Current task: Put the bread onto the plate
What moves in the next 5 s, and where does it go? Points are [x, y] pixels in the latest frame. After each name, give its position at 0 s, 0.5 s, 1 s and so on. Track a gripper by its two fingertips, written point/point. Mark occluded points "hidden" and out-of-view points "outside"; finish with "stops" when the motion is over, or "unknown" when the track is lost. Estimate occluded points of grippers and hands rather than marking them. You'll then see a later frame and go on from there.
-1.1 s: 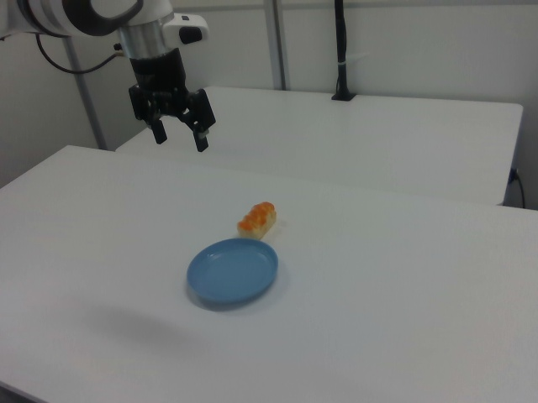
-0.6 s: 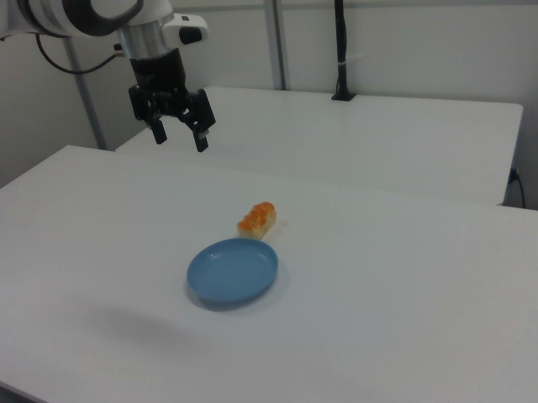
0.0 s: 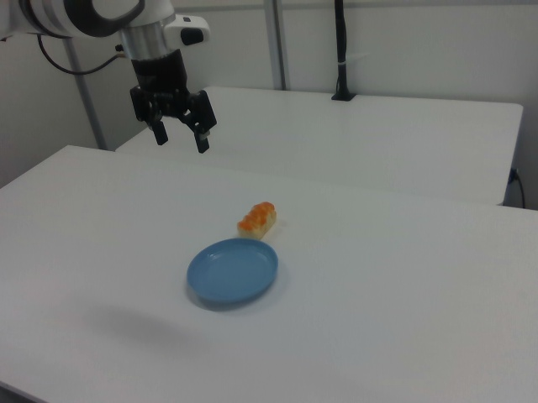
golden bread loaf: [257, 221] [257, 221] [257, 221] [257, 221] [257, 221] [257, 221] [257, 220] [247, 223] [237, 227] [232, 245] [228, 259]
gripper: [203, 150]/[165, 143] [213, 164]/[176, 157] [252, 184]/[218, 178] [264, 204]/[236, 195] [268, 218]/[242, 209] [264, 230]/[239, 220] [260, 227]/[247, 221] [256, 210]/[250, 208] [240, 224]/[232, 223] [232, 256]/[224, 255] [232, 263]/[219, 261]

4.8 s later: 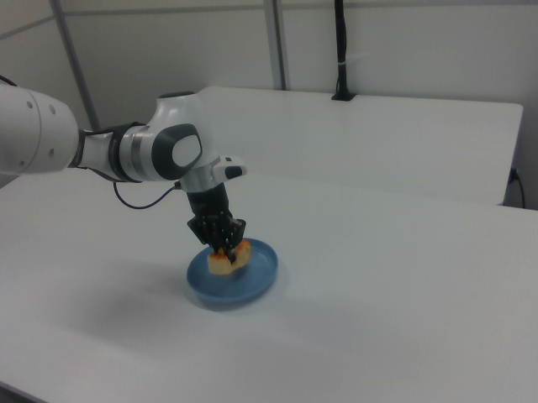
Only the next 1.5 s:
golden bread loaf: [230, 257] [226, 263] [223, 268] [220, 273]
gripper: [231, 262]/[223, 261] [239, 262]/[211, 259] [242, 243]/[210, 239] [229, 166]/[198, 158]

